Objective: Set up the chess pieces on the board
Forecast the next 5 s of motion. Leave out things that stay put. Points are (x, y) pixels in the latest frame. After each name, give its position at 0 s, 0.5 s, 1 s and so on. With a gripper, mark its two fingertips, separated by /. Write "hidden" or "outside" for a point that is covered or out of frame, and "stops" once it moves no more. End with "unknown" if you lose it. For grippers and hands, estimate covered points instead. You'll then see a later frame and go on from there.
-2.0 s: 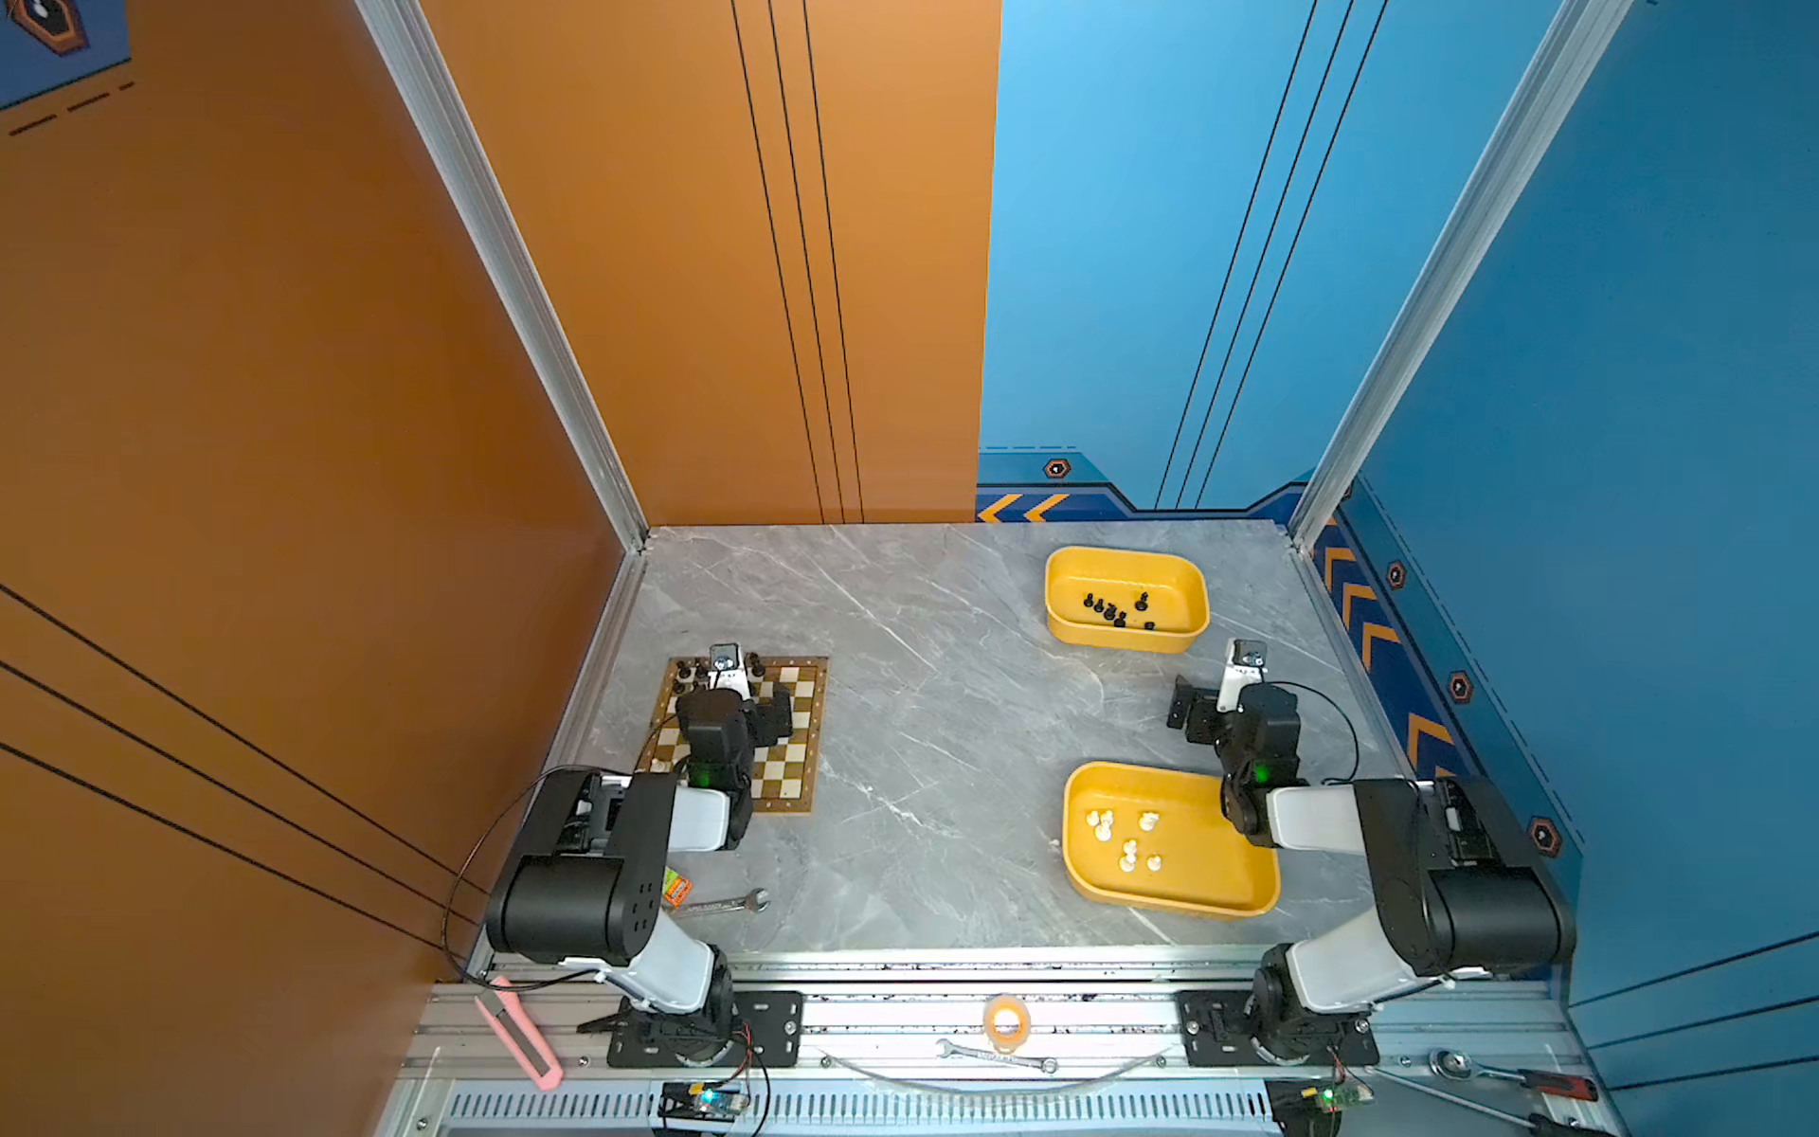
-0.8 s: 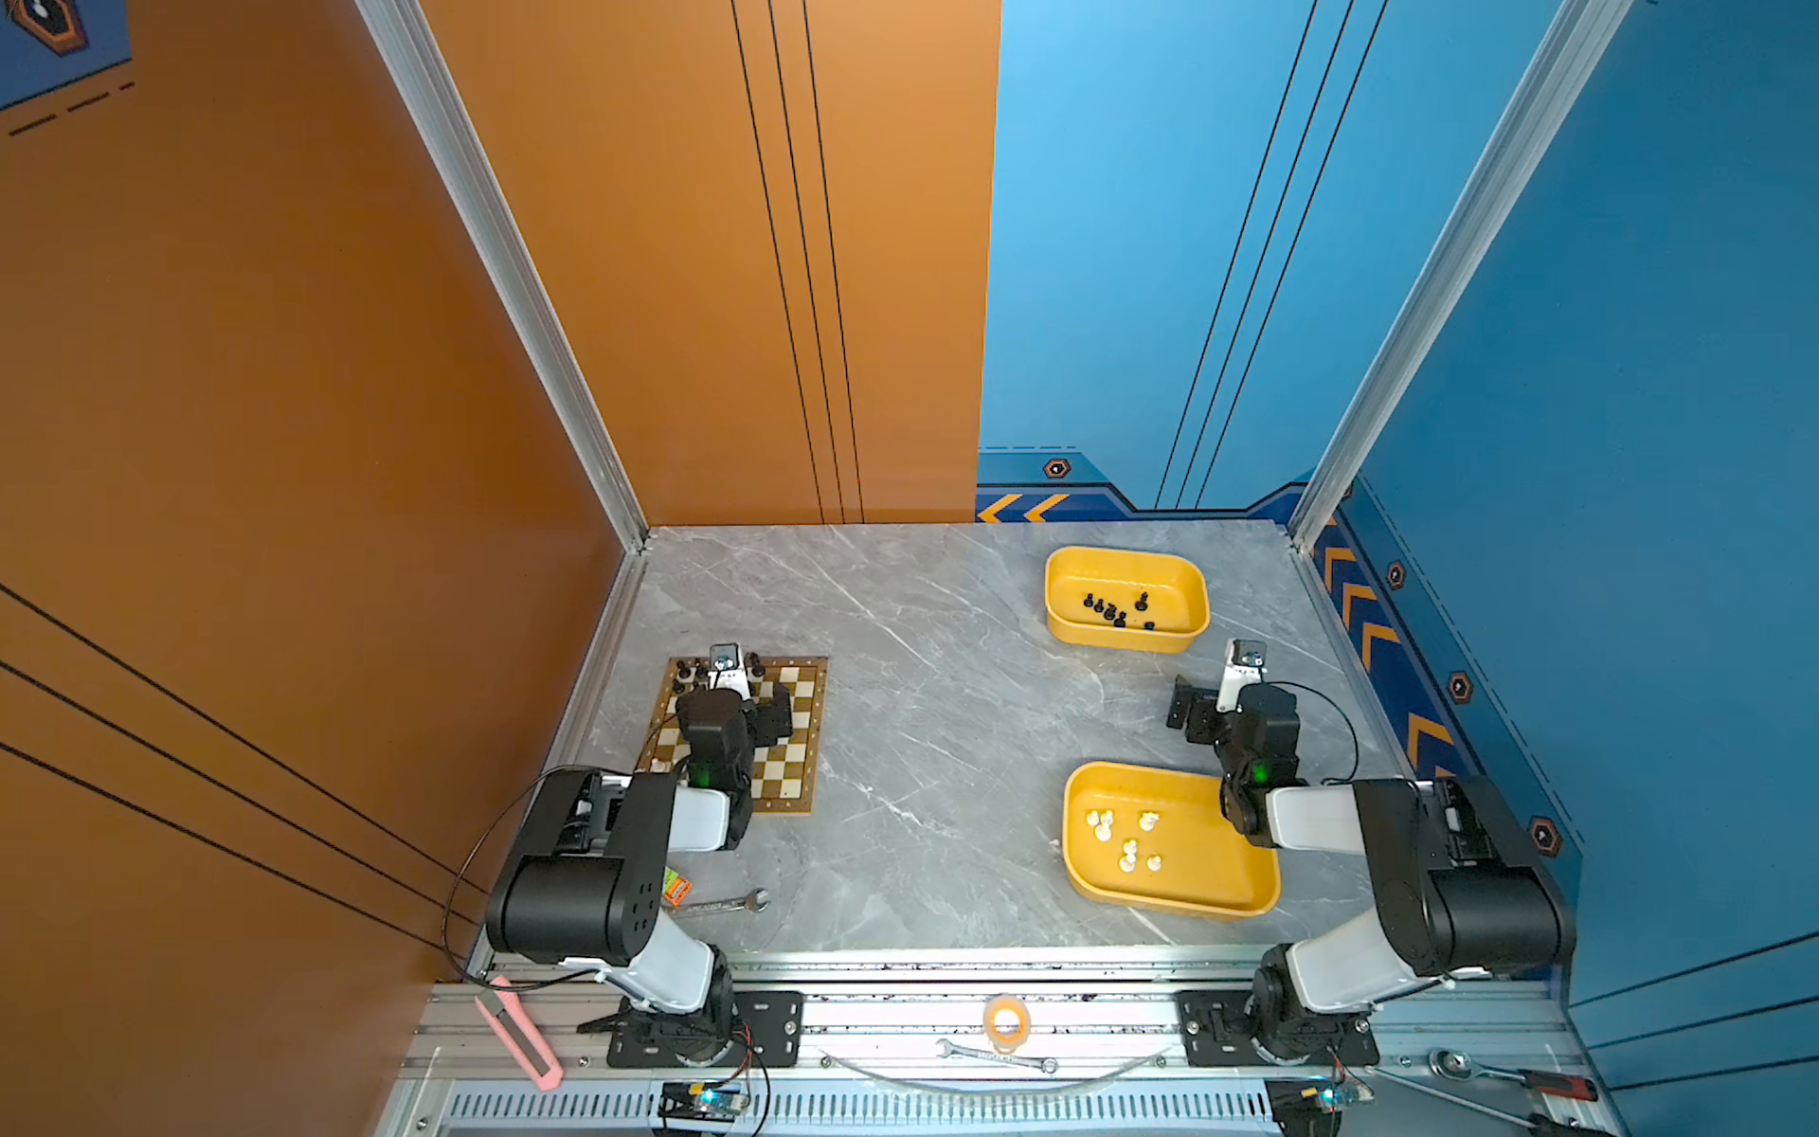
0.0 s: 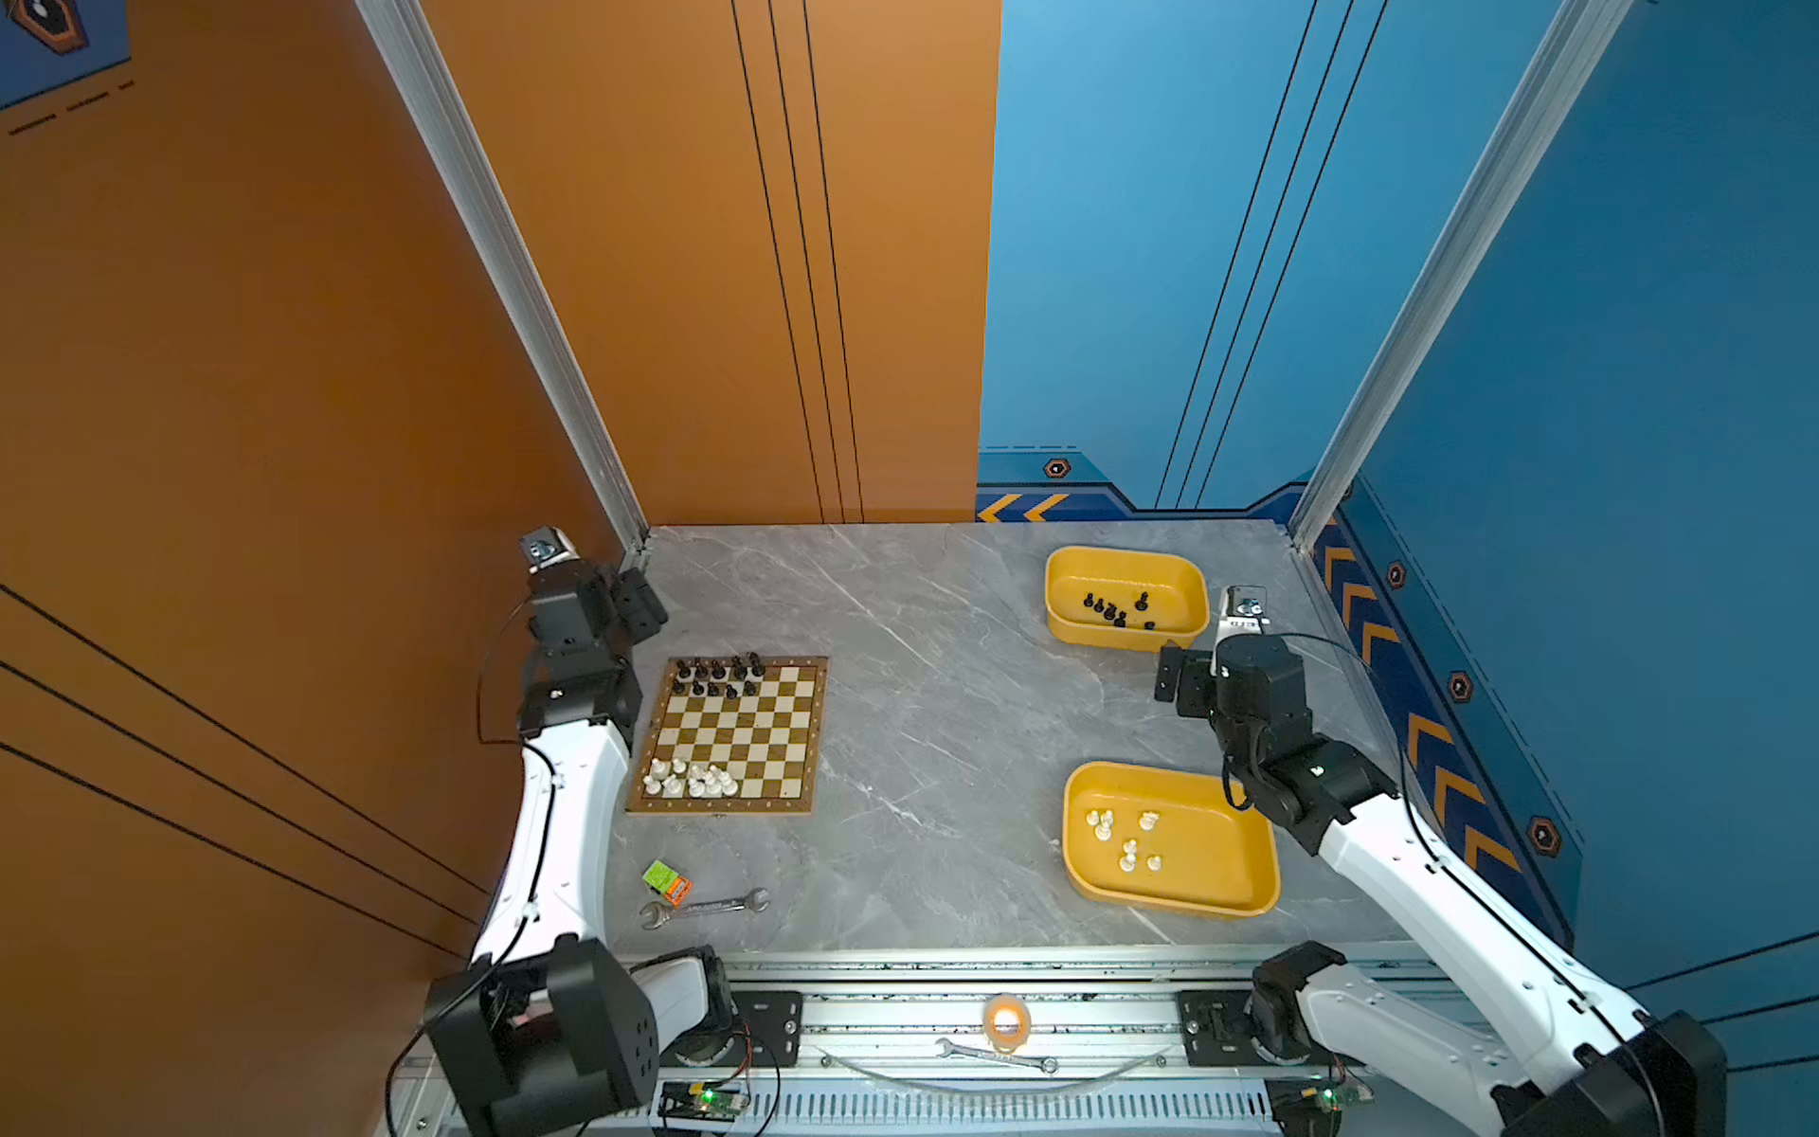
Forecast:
wooden chessboard: (731, 733) (731, 733) (731, 733) (731, 733) (731, 733) (733, 733) (740, 733) (765, 731) (810, 731) (861, 733) (918, 739)
left gripper: (577, 591)/(628, 583) (588, 659)/(628, 657) (597, 691)/(631, 682) (605, 705)/(637, 694) (611, 705)/(639, 694) (621, 704)/(647, 692) (638, 703)/(659, 689) (674, 705)/(691, 691) (716, 705)/(733, 691) (767, 702)/(785, 688) (824, 708)/(841, 694)
right gripper: (1188, 679)/(1233, 682) (1137, 679)/(1182, 682) (1106, 685)/(1151, 685) (1080, 668)/(1126, 668) (1074, 663)/(1119, 663) (1068, 666)/(1113, 666) (1066, 668)/(1112, 668) (1084, 674)/(1130, 674) (1116, 697)/(1162, 697) (1148, 713)/(1194, 716) (1163, 728)/(1208, 731)

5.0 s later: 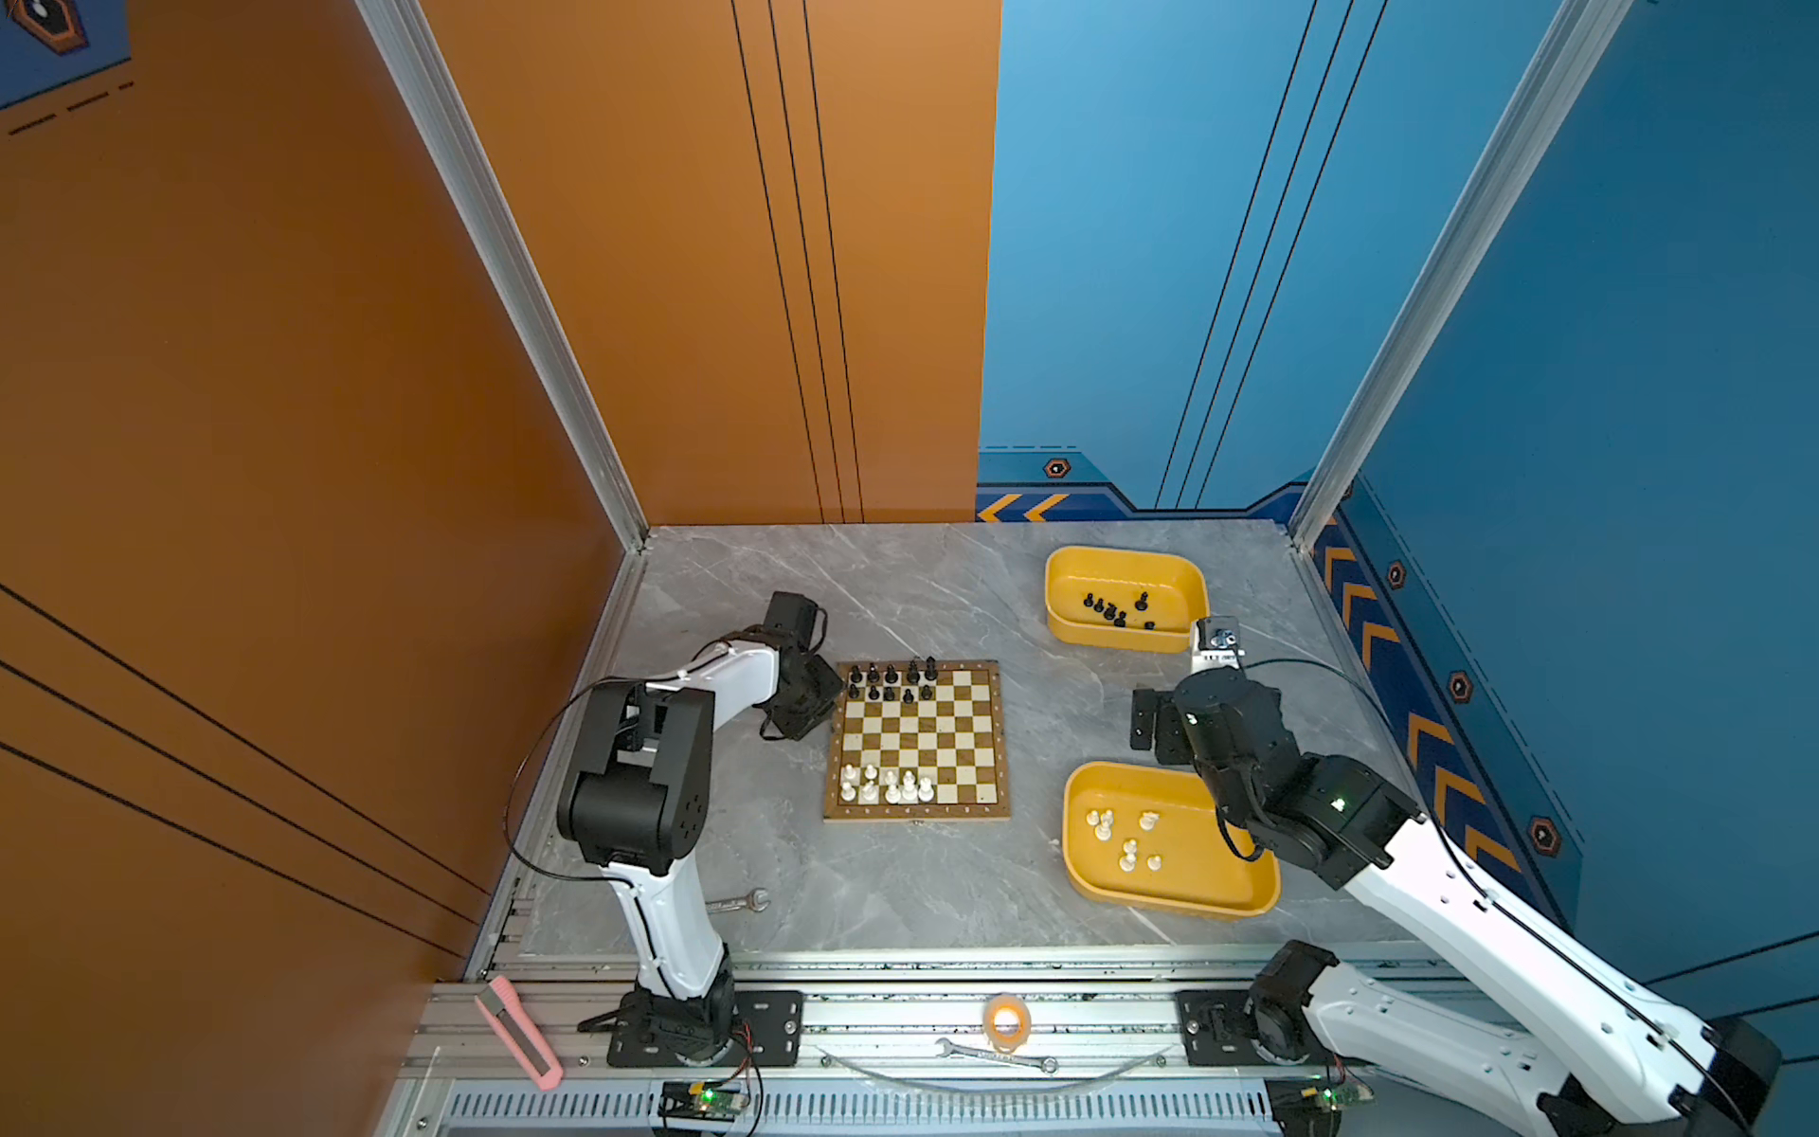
left gripper: (824, 708)/(841, 694) (836, 711)/(853, 696) (827, 704)/(846, 690) (861, 654)/(887, 648) (887, 677)/(912, 677) (944, 682)/(969, 685) (944, 682)/(969, 685) (941, 682)/(966, 685) (929, 677)/(955, 679) (931, 667)/(957, 670) (928, 659)/(954, 662)
right gripper: (1163, 728)/(1208, 731) (1188, 736)/(1233, 742) (1188, 721)/(1229, 728) (1165, 722)/(1199, 733) (1165, 819)/(1197, 830) (1177, 767)/(1208, 779) (1154, 753)/(1185, 765) (1151, 762)/(1182, 773) (1143, 773)/(1174, 785) (1152, 773)/(1183, 784) (1172, 811)/(1203, 822)

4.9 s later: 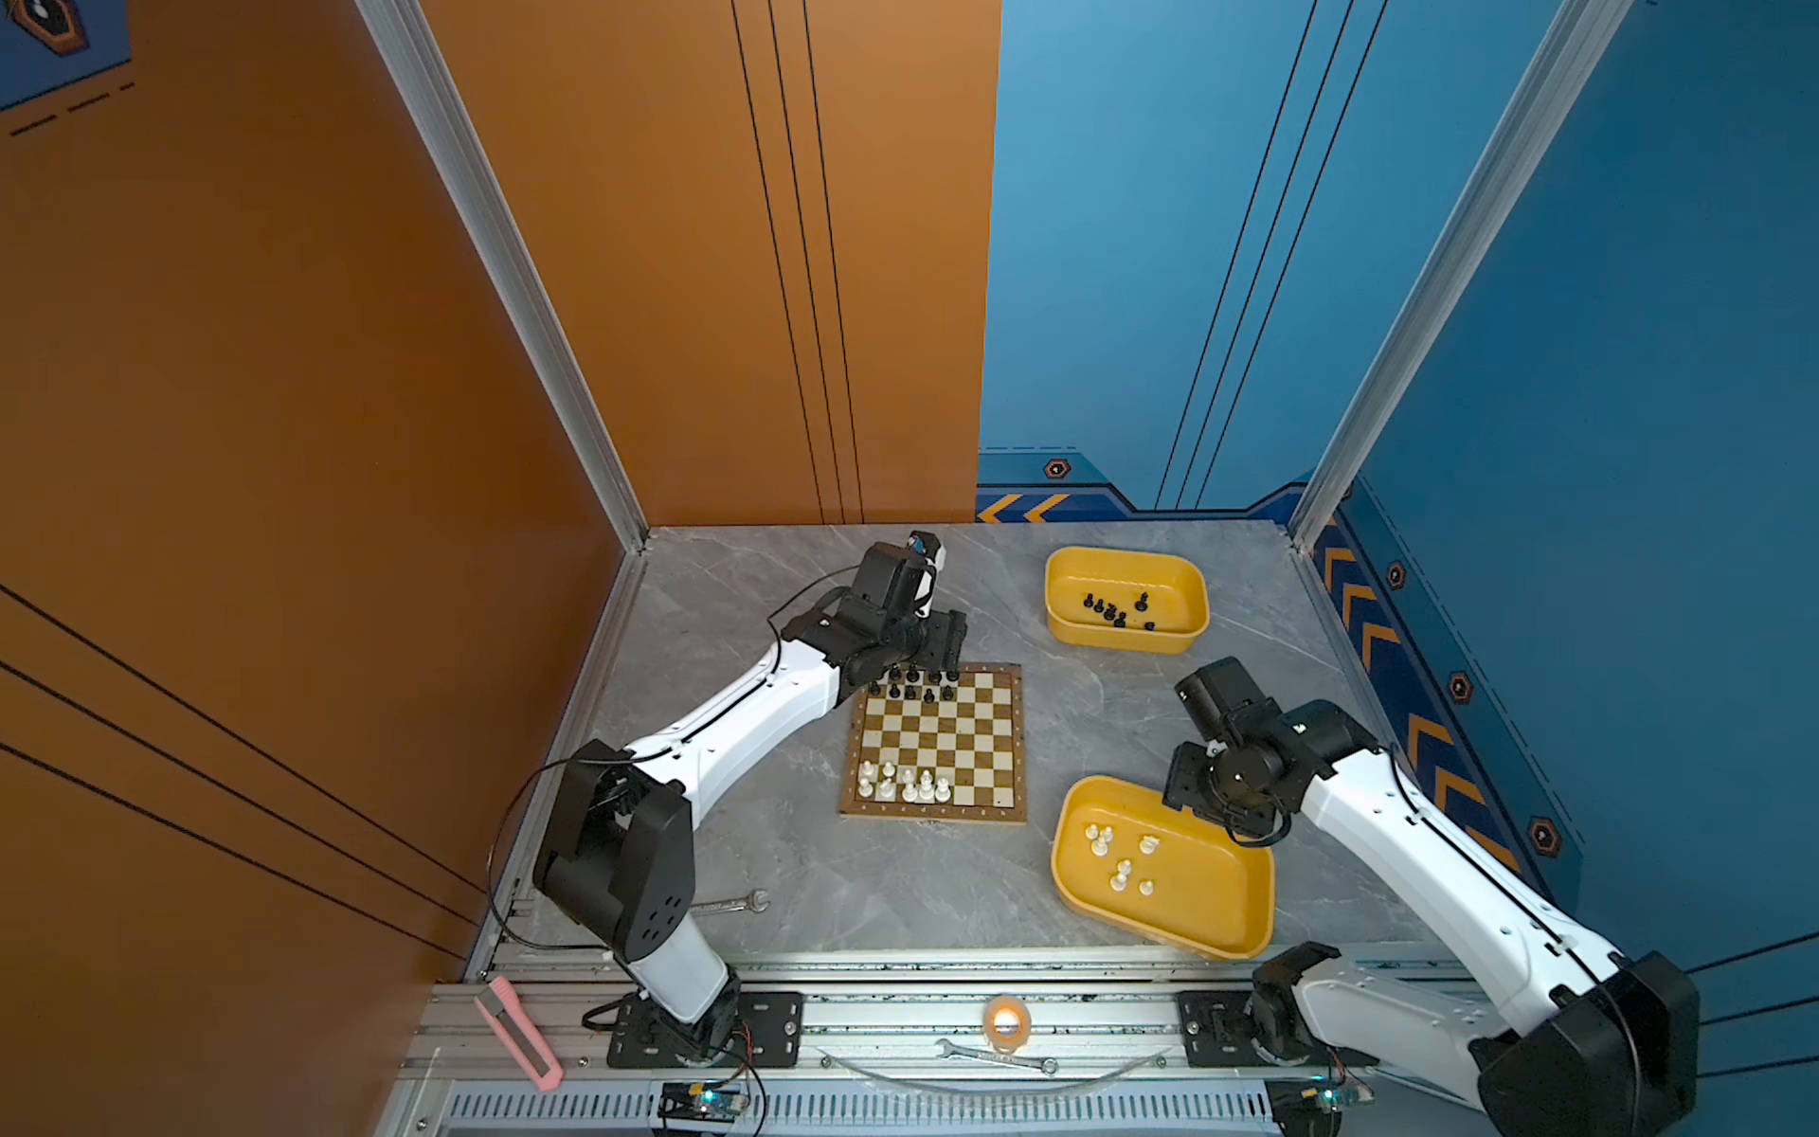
left gripper: (927, 659)/(952, 662) (935, 655)/(961, 658) (936, 652)/(961, 655) (936, 656)/(961, 659) (927, 665)/(953, 668) (920, 674)/(946, 676) (912, 680)/(937, 683) (909, 682)/(934, 685) (904, 682)/(929, 685) (878, 694)/(904, 697) (813, 726)/(841, 729)
right gripper: (1174, 807)/(1205, 819) (1160, 831)/(1188, 839) (1143, 834)/(1169, 842) (1136, 836)/(1162, 845) (1135, 839)/(1159, 847) (1139, 841)/(1157, 845) (1140, 841)/(1154, 844) (1139, 839)/(1154, 842) (1138, 826)/(1152, 828) (1113, 801)/(1128, 804) (1037, 789)/(1051, 790)

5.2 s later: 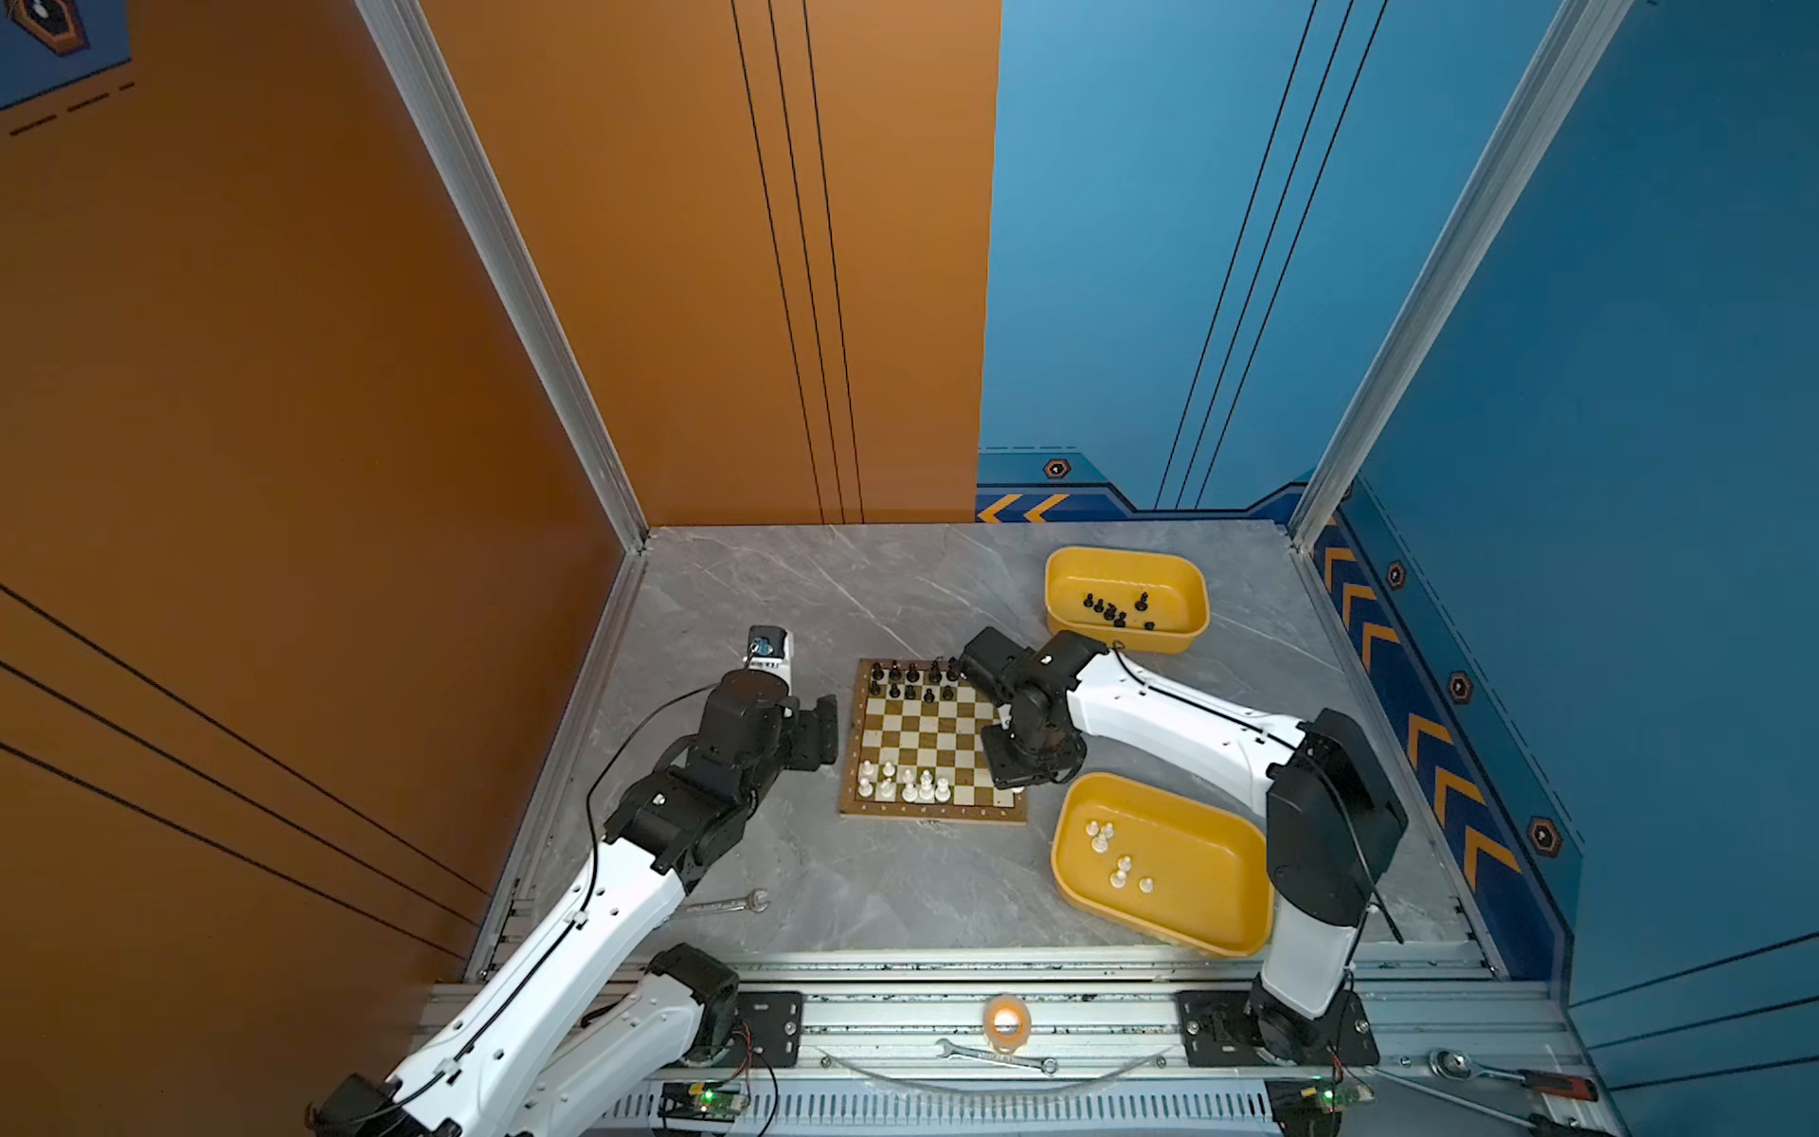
left gripper: (787, 739)/(816, 742) (759, 739)/(787, 742) (753, 739)/(782, 742) (753, 739)/(782, 742) (753, 739)/(782, 742) (753, 738)/(782, 741) (789, 731)/(817, 734) (846, 725)/(874, 729) (879, 725)/(907, 731) stops
right gripper: (1006, 785)/(1020, 785) (981, 799)/(998, 796) (975, 793)/(992, 790) (977, 791)/(994, 788) (975, 790)/(997, 787) (979, 776)/(1002, 773) (1024, 771)/(1047, 769) (1077, 795)/(1100, 795) (1088, 816)/(1110, 816) stops

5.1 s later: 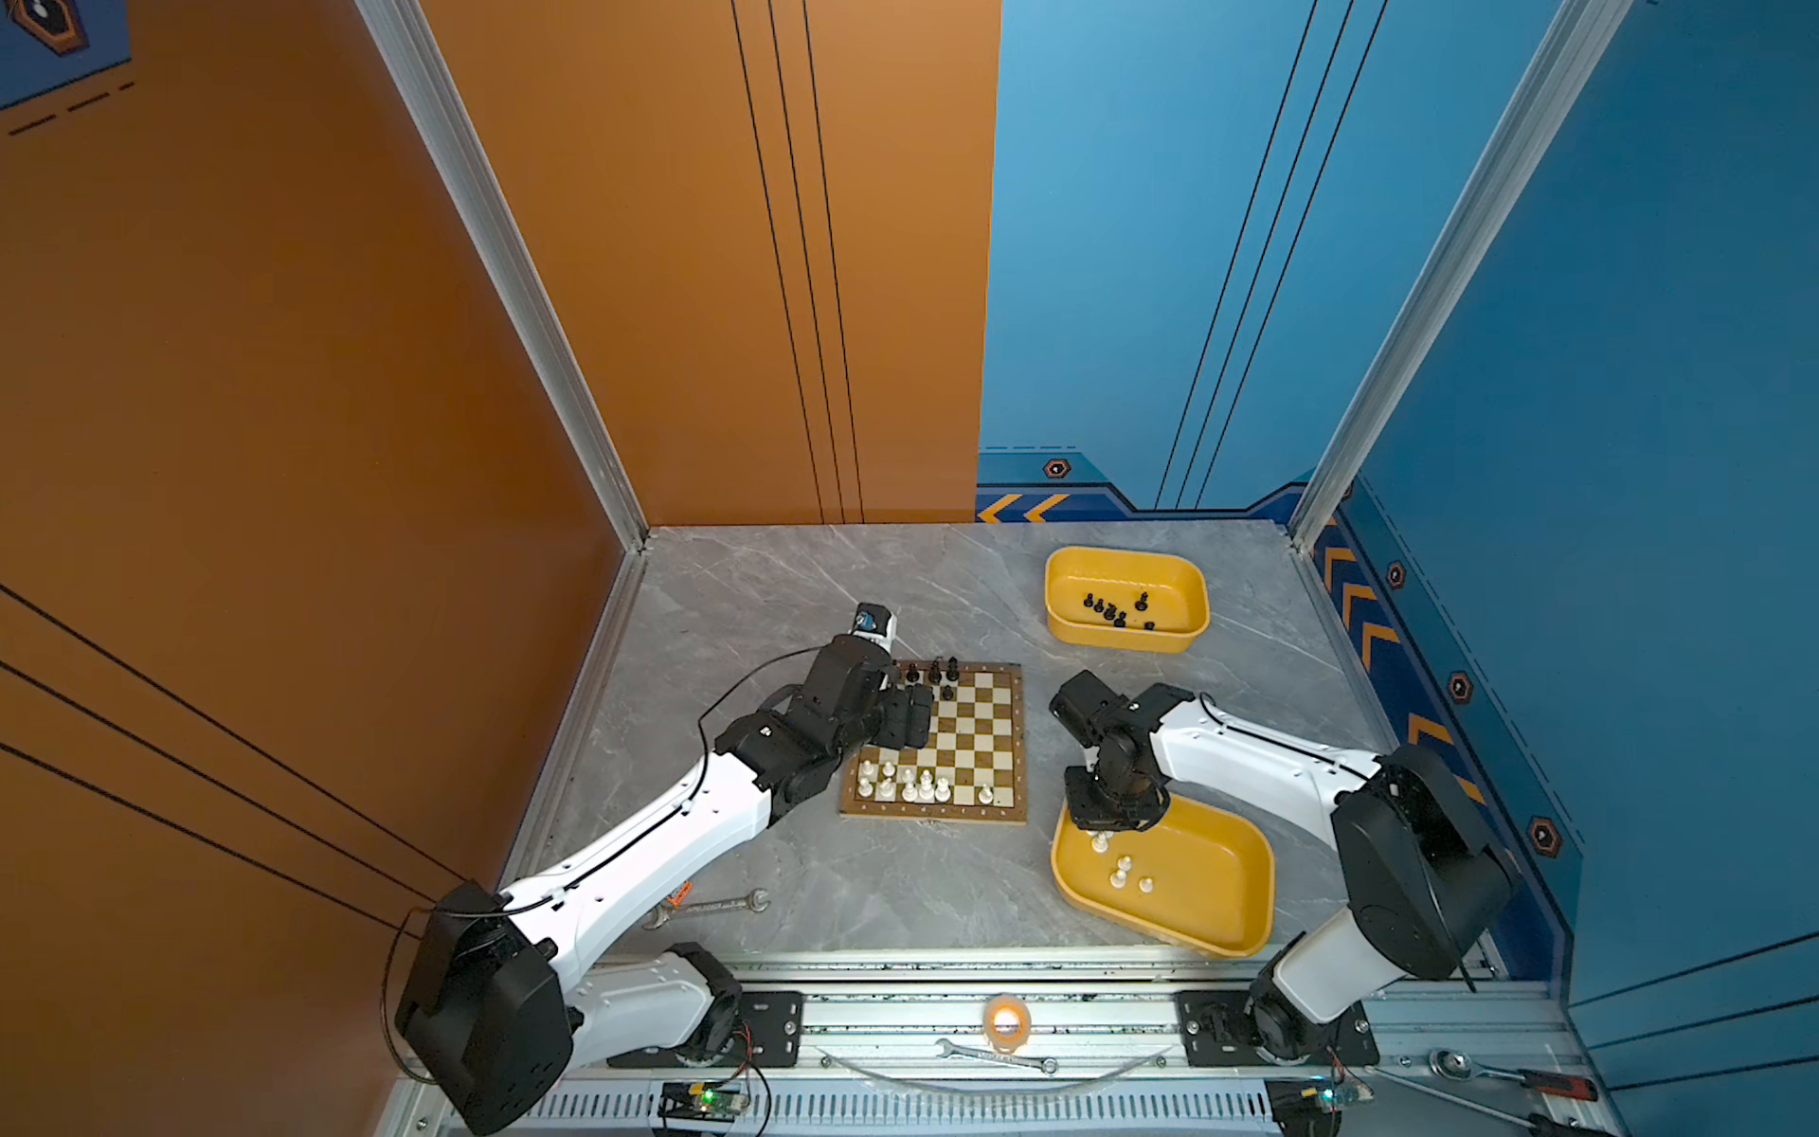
white chess pawn: (1091, 830) (1091, 830) hidden hidden hidden hidden (944, 771) stops
left gripper: (884, 719)/(912, 725) (881, 719)/(910, 724) (862, 716)/(891, 720) (840, 718)/(869, 720) (806, 738)/(834, 741) (784, 748)/(813, 751) (772, 753)/(800, 756) (767, 753)/(796, 756) (769, 752)/(798, 754) (813, 733)/(841, 738) (920, 724)/(949, 732)
right gripper: (1083, 827)/(1100, 827) (1085, 822)/(1096, 822) (1077, 781)/(1089, 781) (1058, 748)/(1069, 748) (989, 750)/(1000, 748) (953, 757)/(964, 754) (938, 766)/(949, 763) (937, 770)/(951, 767) (939, 760)/(958, 757) (997, 731)/(1017, 728) (1084, 778)/(1103, 777)

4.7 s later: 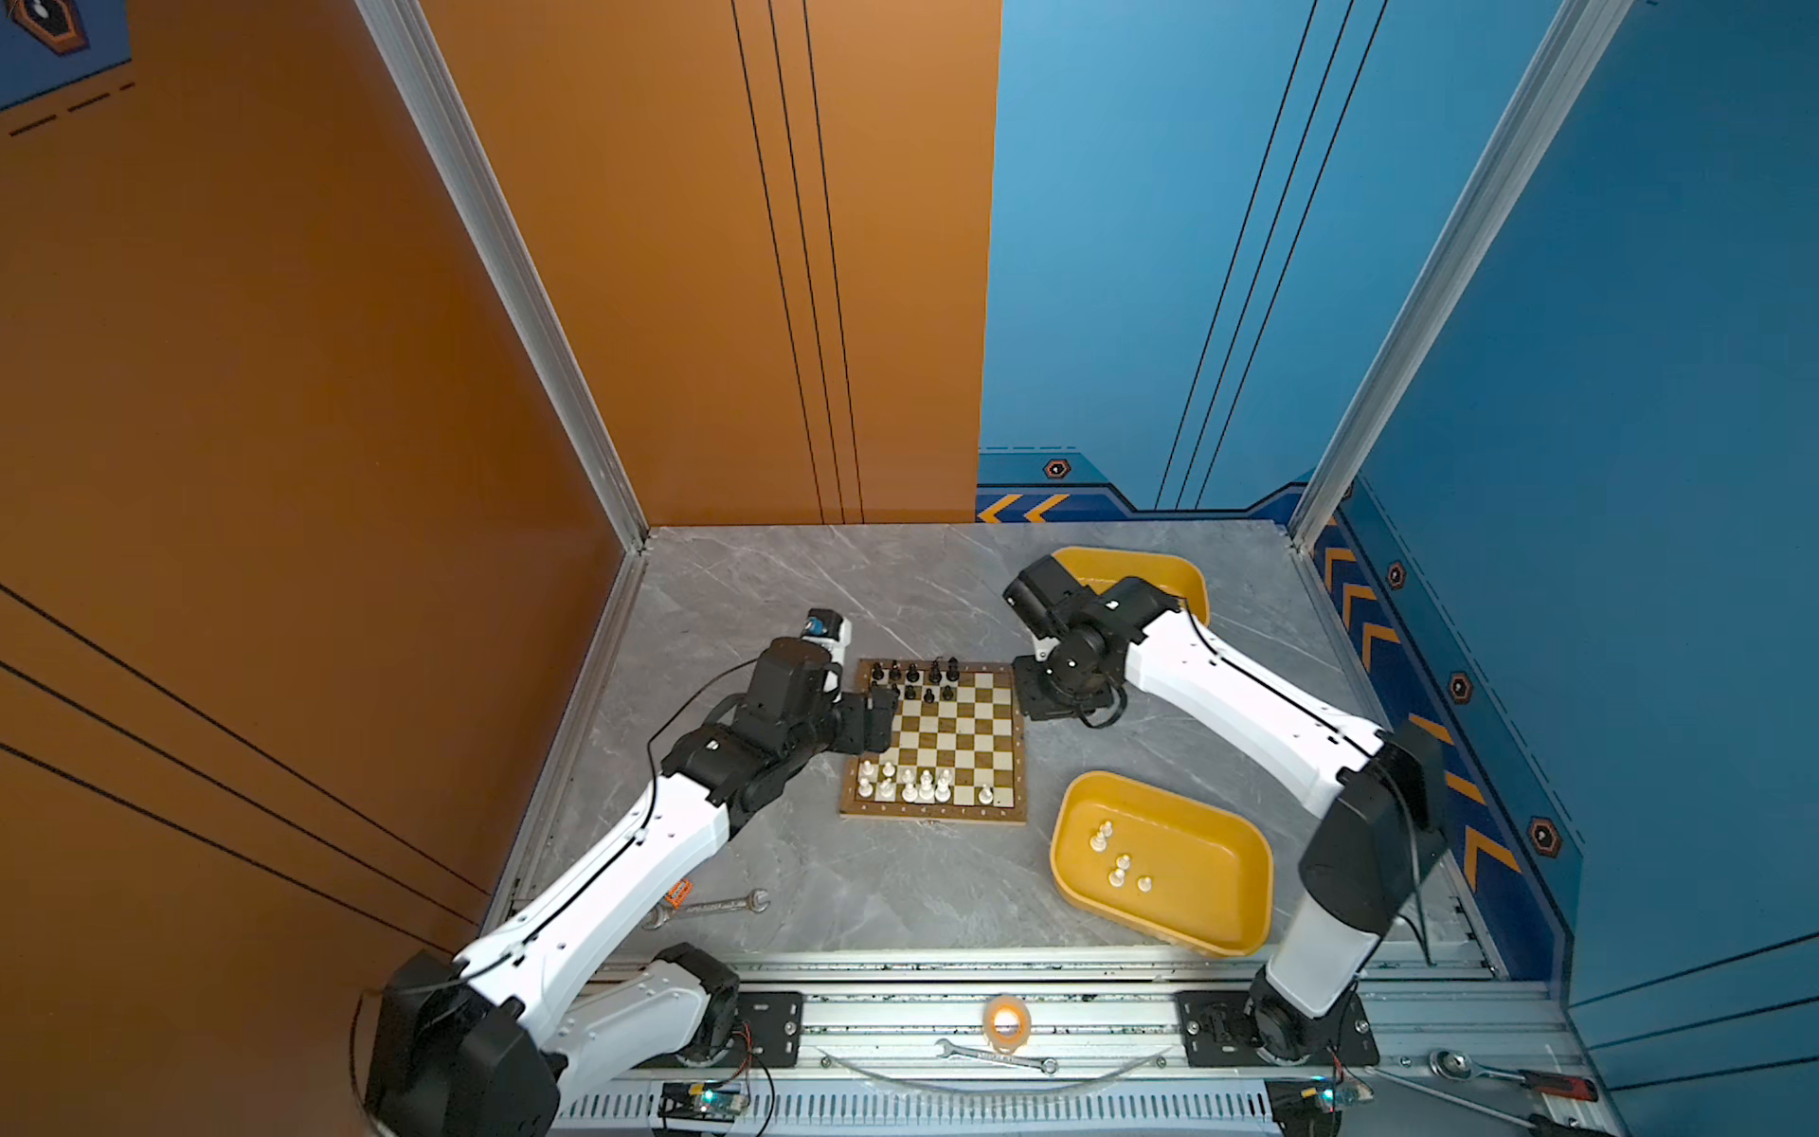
white chess pawn: (1106, 830) (1106, 830) (1106, 830) (1106, 830) (1106, 830) (1103, 825) hidden hidden hidden hidden (964, 777)
left gripper: (841, 722)/(870, 728) (949, 725)/(978, 733) (964, 725)/(993, 733) (969, 725)/(998, 733) (967, 725)/(996, 733) (962, 723)/(990, 731) (920, 717)/(948, 724) (855, 728)/(883, 731) (815, 735)/(844, 738) (796, 738)/(825, 740) (786, 740)/(814, 743)
right gripper: (1034, 716)/(1054, 713) (1100, 802)/(1120, 802) (1100, 817)/(1120, 817) (1098, 823)/(1118, 823) (1099, 826)/(1113, 826) (1098, 823)/(1109, 823) (1090, 778)/(1102, 778) (1030, 754)/(1041, 752) (989, 755)/(1000, 752) (969, 766)/(981, 763) (958, 774)/(969, 771)

